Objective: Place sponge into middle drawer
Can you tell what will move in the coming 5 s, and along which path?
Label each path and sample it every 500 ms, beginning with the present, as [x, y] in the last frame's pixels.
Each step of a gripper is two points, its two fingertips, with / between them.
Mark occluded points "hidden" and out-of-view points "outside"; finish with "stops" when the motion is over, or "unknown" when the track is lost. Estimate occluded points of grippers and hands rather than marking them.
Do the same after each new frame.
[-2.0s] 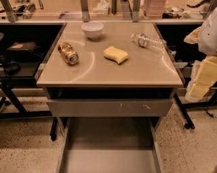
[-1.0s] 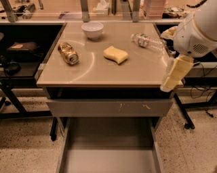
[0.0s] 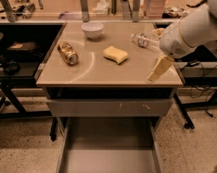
robot gripper: [148, 81]/[152, 33] [138, 76]/[145, 36] [128, 71]/[139, 40] [126, 71]/[137, 41] [118, 70]/[130, 44] [114, 68]/[126, 43] [110, 66]/[122, 42] [111, 66]/[123, 42] [111, 64]/[122, 44] [111, 60]/[118, 47] [112, 58]/[116, 49]

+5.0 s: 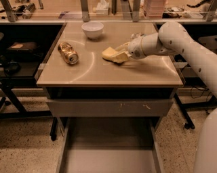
yellow sponge: [114, 55] [114, 56] [118, 57] [126, 63] [138, 78] [148, 95] [157, 106] [148, 119] [141, 137] [143, 139] [142, 140]
robot gripper: [112, 58]/[116, 49] [112, 58]/[116, 50] [116, 60]/[120, 51] [124, 68]/[129, 56] [135, 85]/[141, 71] [145, 103]/[150, 88] [154, 113]/[159, 99] [146, 127]/[149, 112] [140, 144]/[141, 129] [142, 146]/[142, 132] [141, 148]/[141, 133]

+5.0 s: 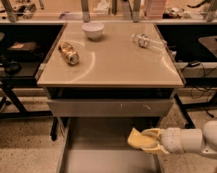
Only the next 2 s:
yellow sponge: [142, 140] [135, 143] [129, 146] [124, 147] [124, 147]
robot gripper: [141, 148]/[141, 133] [135, 150]/[135, 137] [129, 152]/[128, 140] [125, 153]/[124, 141] [125, 153]/[124, 141]

